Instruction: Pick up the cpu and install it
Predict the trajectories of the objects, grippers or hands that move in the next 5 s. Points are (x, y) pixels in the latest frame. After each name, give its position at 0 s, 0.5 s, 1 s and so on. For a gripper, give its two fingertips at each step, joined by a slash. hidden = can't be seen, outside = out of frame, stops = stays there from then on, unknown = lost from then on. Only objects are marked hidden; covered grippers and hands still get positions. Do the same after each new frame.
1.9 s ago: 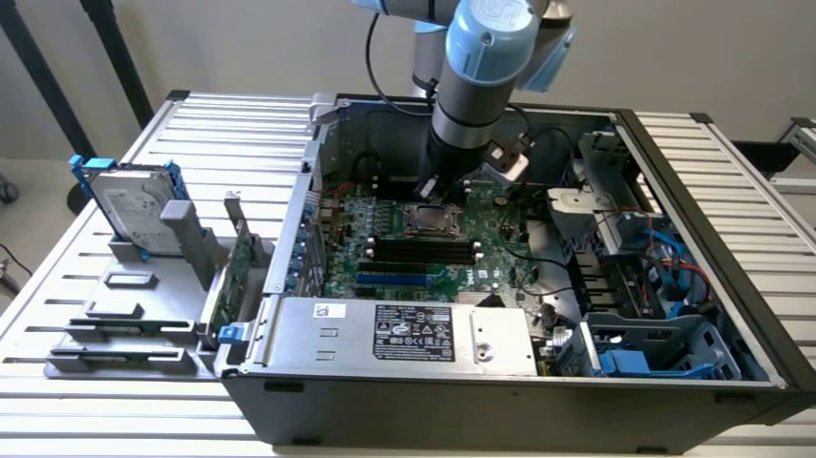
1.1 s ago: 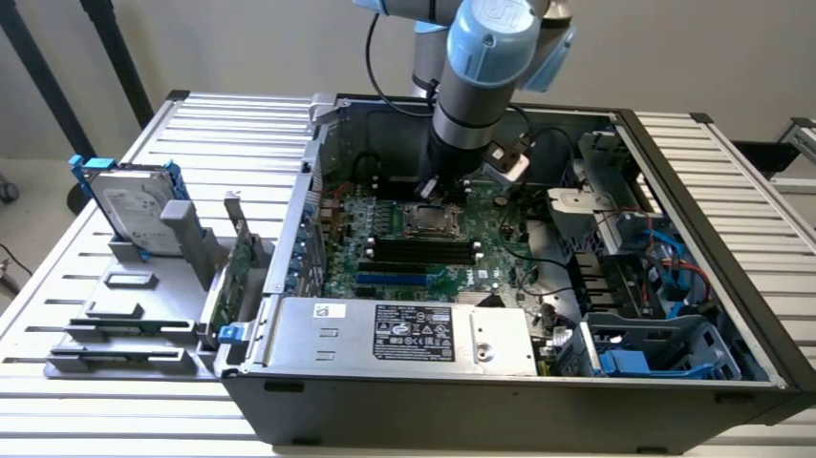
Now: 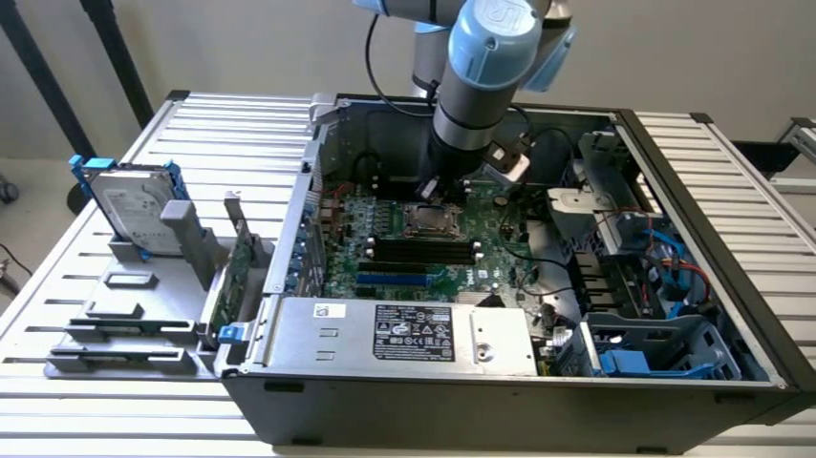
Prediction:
gripper: (441, 203)/(441, 202) (440, 203)/(441, 203) (440, 203)/(440, 203) (440, 203)/(440, 202) (440, 202)/(441, 202) (441, 202)/(441, 202) (441, 200)/(441, 199) (440, 199)/(440, 199) (433, 200)/(433, 199) (427, 202)/(427, 201) (423, 204)/(423, 204)

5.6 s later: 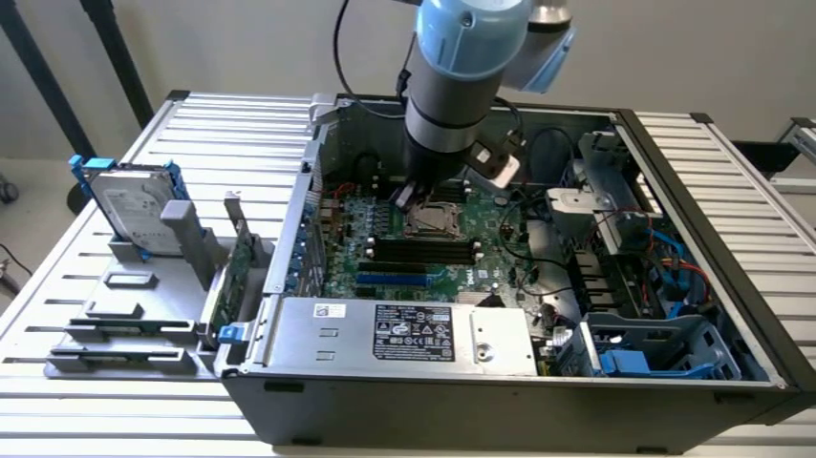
gripper: (420, 207)/(421, 206) (420, 209)/(420, 209) (420, 212)/(421, 211) (419, 214)/(420, 214) (415, 215)/(416, 215) (411, 218)/(411, 218) (411, 218)/(411, 218) (409, 221)/(409, 221) (407, 223)/(408, 223) stops

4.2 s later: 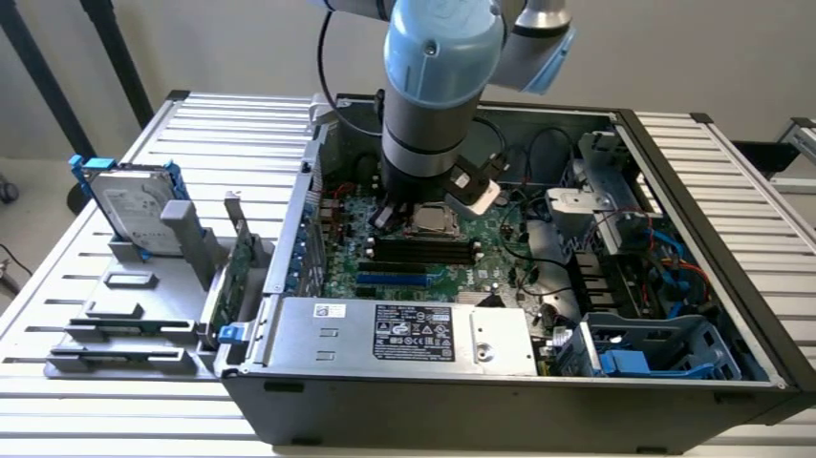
metal CPU socket lever: (403, 202) (402, 205) (402, 208) (402, 210) (402, 213) stops

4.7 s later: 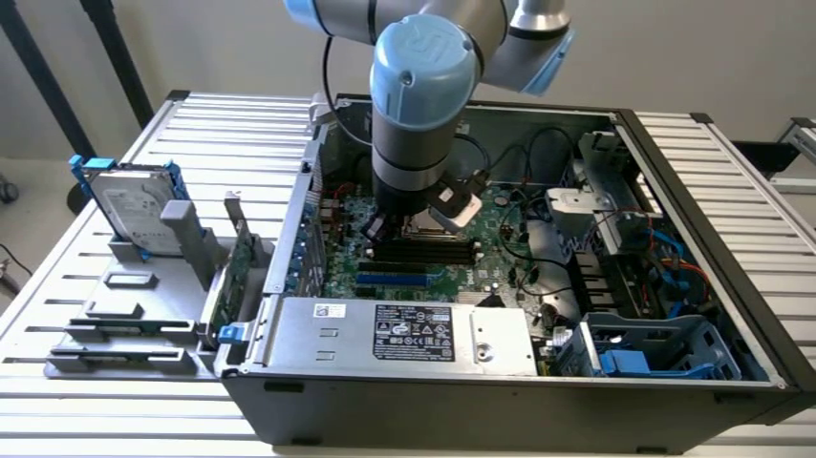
metal CPU socket lever: (402, 219) (402, 219) (402, 220) (402, 219) (402, 214) (403, 206) (403, 200) (403, 195) stops
gripper: (399, 235)/(399, 235) (399, 236)/(399, 236) (399, 238)/(399, 237) (399, 238)/(399, 238) (399, 233)/(399, 233) (399, 226)/(399, 226) (398, 216)/(399, 216) (397, 207)/(398, 207) (395, 201)/(396, 200) (393, 196)/(393, 195) (391, 193)/(392, 193)

